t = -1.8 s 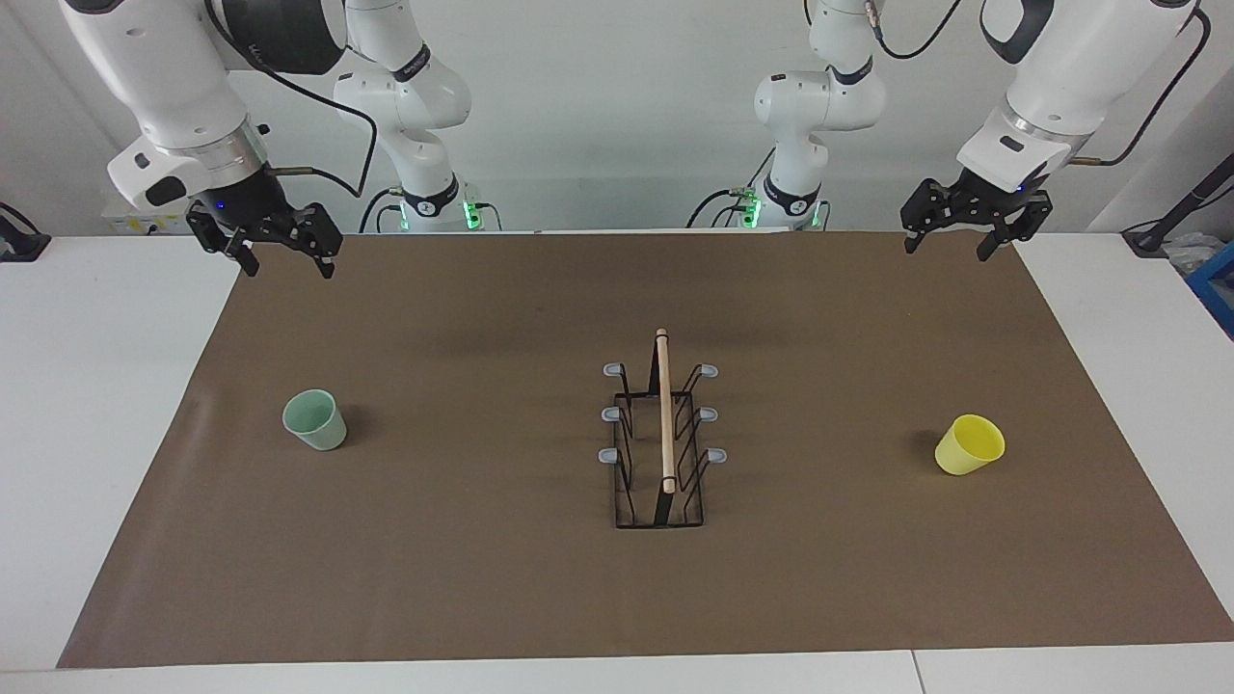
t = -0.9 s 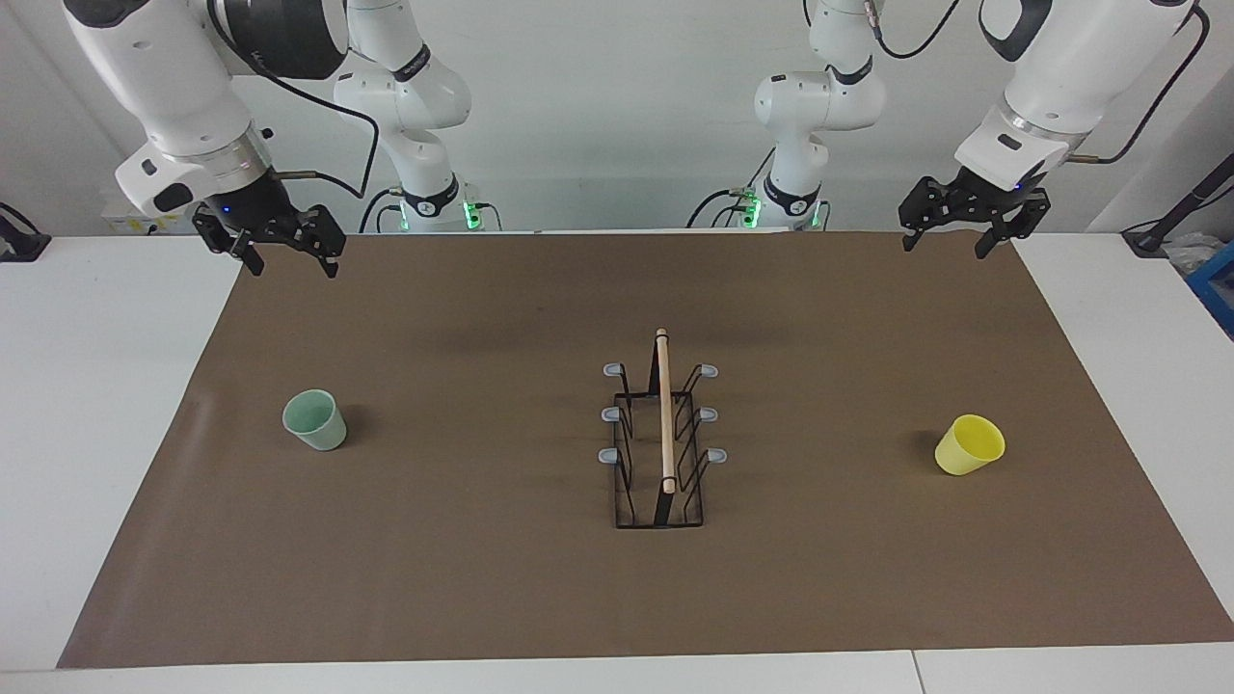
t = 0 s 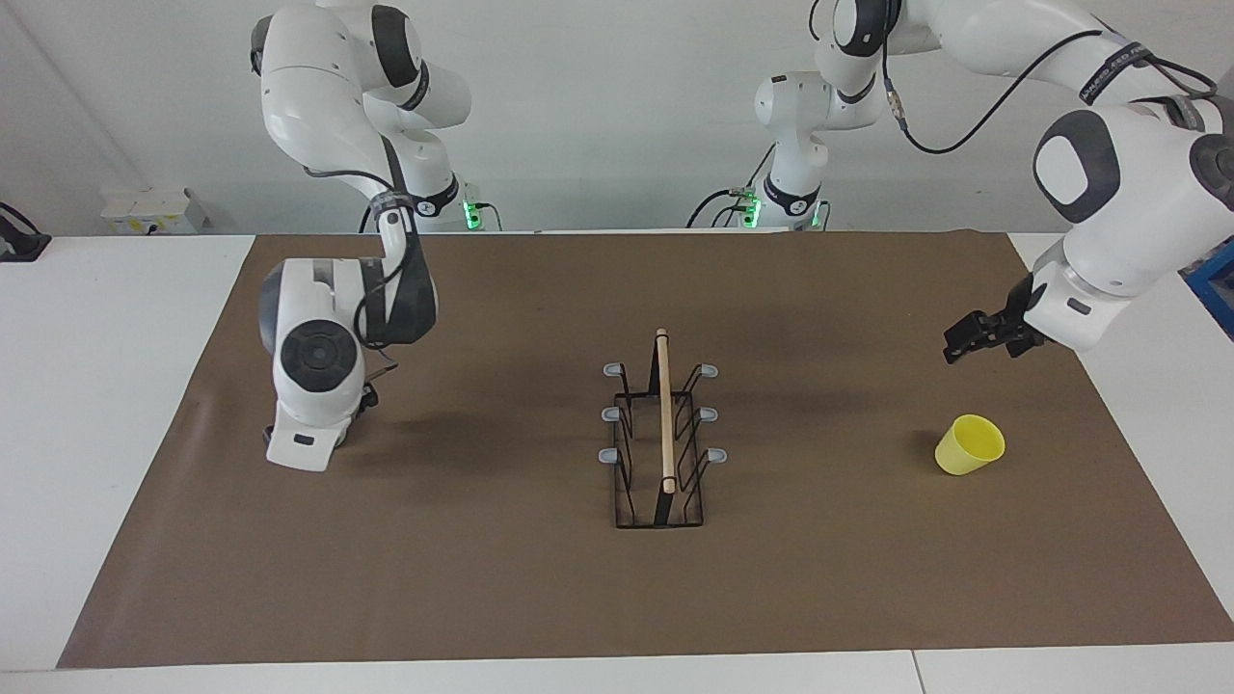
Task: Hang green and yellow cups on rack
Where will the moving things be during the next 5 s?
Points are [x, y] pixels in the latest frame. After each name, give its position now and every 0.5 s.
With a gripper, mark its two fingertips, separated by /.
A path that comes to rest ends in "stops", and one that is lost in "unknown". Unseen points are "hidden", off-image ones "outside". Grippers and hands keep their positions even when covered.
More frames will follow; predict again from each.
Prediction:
green cup: hidden [314, 418] [313, 418] [312, 418] [317, 415] [345, 393] [400, 360] [463, 334] [498, 326] [533, 320] [582, 314]
yellow cup: [970, 443] [970, 443] [970, 443] [970, 443] [970, 443] [963, 442] [959, 443] [956, 443] [946, 440] [920, 414] [865, 372]
robot's left gripper: [953, 360]/[1011, 353] [978, 442]/[1010, 409] [1050, 489]/[1041, 440] [1064, 489]/[1030, 439] [1010, 465]/[979, 416] [982, 460]/[950, 413] [974, 477]/[937, 431] [968, 479]/[932, 434] [945, 470]/[922, 438] [924, 452]/[906, 420] [872, 407]/[870, 378]
robot's right gripper: [296, 445]/[351, 416] [318, 452]/[347, 408] [313, 450]/[329, 403] [306, 448]/[315, 405] [309, 444]/[323, 410] [351, 419]/[376, 387] [373, 379]/[401, 343] [461, 364]/[482, 324] [500, 360]/[522, 321] [525, 352]/[548, 314] [598, 338]/[622, 303]

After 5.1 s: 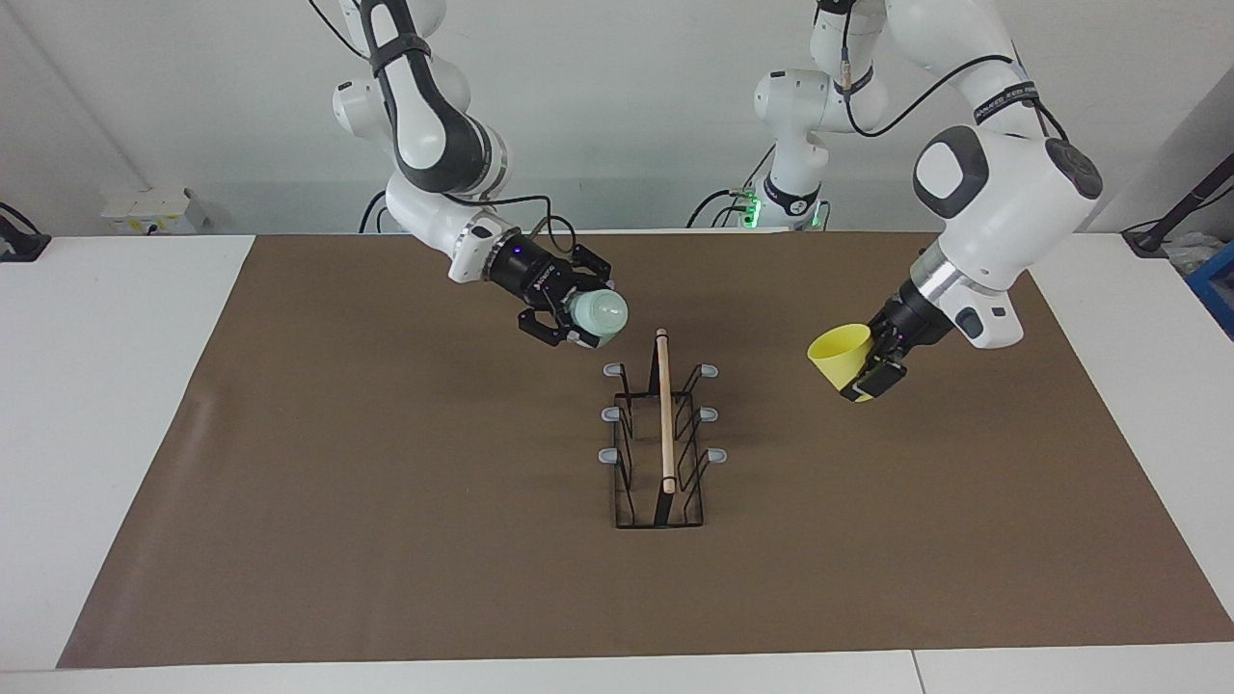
green cup: [598, 312] [610, 327] [615, 333] [617, 340] [619, 356] [619, 364] [621, 379] stops
yellow cup: [845, 360] [807, 344] [776, 358] [766, 360] [754, 360] [741, 363] [731, 367] [705, 384] stops
robot's left gripper: [851, 396]/[854, 368] [799, 375]/[818, 351] [760, 387]/[788, 366] [762, 385]/[791, 367] [748, 385]/[778, 368] [741, 390]/[769, 372] [723, 386]/[750, 368] [709, 380]/[746, 356] [712, 373]/[752, 345] [775, 391]/[820, 362] [845, 409]/[894, 383]
robot's right gripper: [600, 342]/[625, 307] [617, 355]/[641, 321] [617, 364]/[642, 332] [620, 363]/[645, 331] [623, 382]/[647, 351] [622, 391]/[646, 360] [609, 391]/[644, 349] [548, 389]/[589, 353] [473, 395]/[508, 366] [369, 411]/[403, 377] [293, 417]/[341, 379]

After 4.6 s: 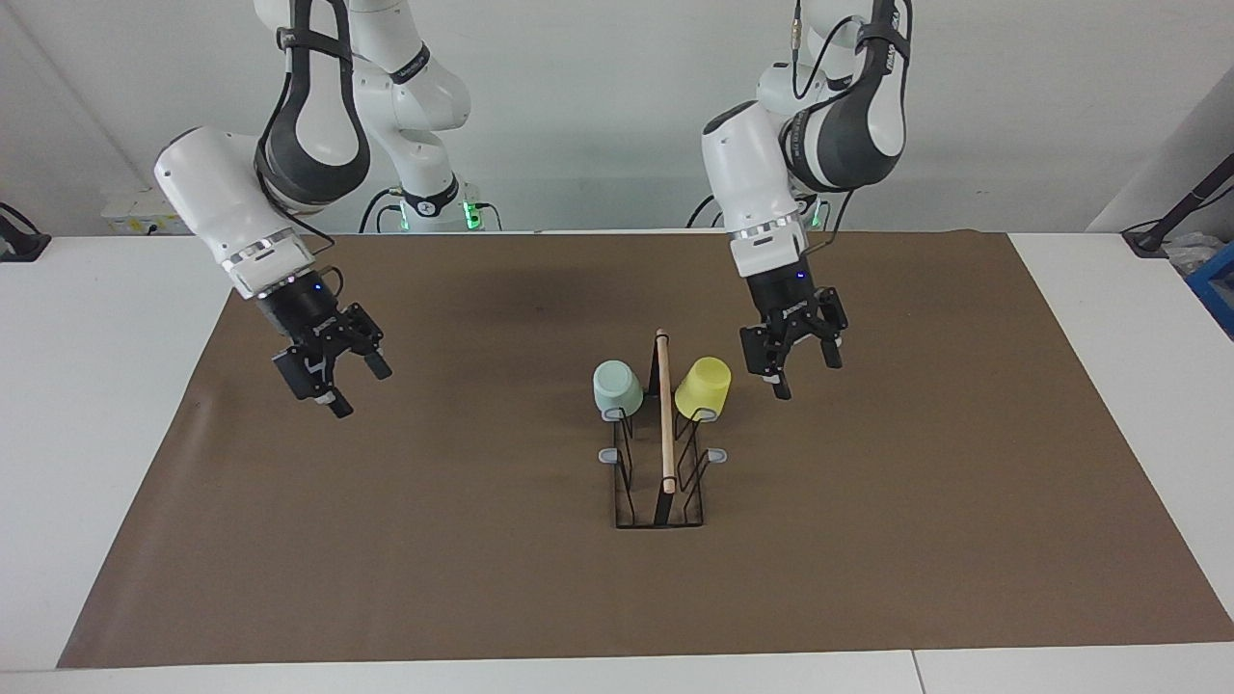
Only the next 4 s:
robot's left gripper: [789, 396]/[835, 367] [855, 409]/[906, 385] [915, 397]/[973, 384] [961, 356]/[1019, 351] [922, 309]/[985, 311] [918, 281]/[983, 286] [915, 258]/[981, 264] stops
robot's right gripper: [350, 413]/[386, 379] [286, 417]/[337, 379] [295, 400]/[357, 371] [275, 356]/[346, 337] [234, 270]/[306, 266] [230, 248]/[299, 247] [238, 247]/[308, 248] [259, 248]/[327, 249] [257, 245]/[326, 245]

